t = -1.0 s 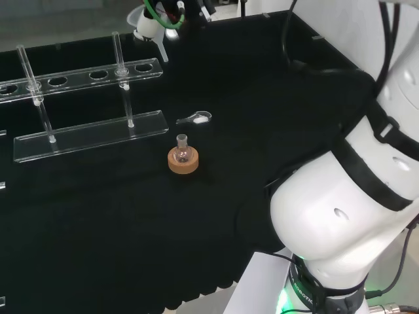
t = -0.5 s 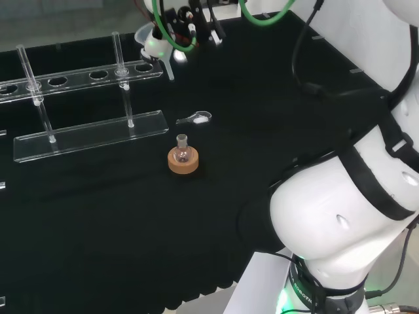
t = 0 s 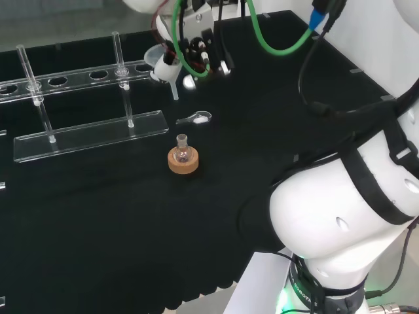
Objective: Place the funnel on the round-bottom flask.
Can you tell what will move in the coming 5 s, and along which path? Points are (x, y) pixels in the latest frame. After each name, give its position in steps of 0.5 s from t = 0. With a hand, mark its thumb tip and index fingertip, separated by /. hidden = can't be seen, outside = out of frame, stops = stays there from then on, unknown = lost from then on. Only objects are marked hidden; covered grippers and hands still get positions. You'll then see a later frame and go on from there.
translucent plastic funnel: (164, 66) (166, 86) (170, 100) (176, 107) (178, 111) (179, 115) (180, 120) (180, 124) stops
white robot hand: (153, 76)/(168, 63) (154, 97)/(170, 83) (161, 112)/(176, 98) (167, 118)/(182, 105) (168, 121)/(183, 108) (170, 125)/(185, 112) (171, 130)/(186, 117) (170, 134)/(186, 122) (170, 135)/(186, 122) stops

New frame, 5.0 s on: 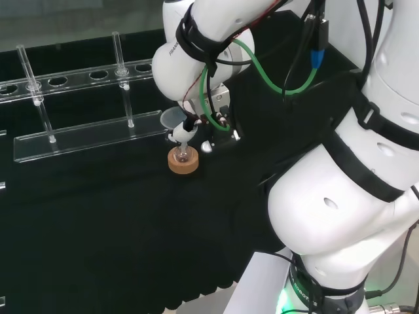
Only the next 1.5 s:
white robot hand: (170, 137)/(185, 125) (167, 139)/(185, 125) (165, 130)/(185, 112) (164, 117)/(177, 80)

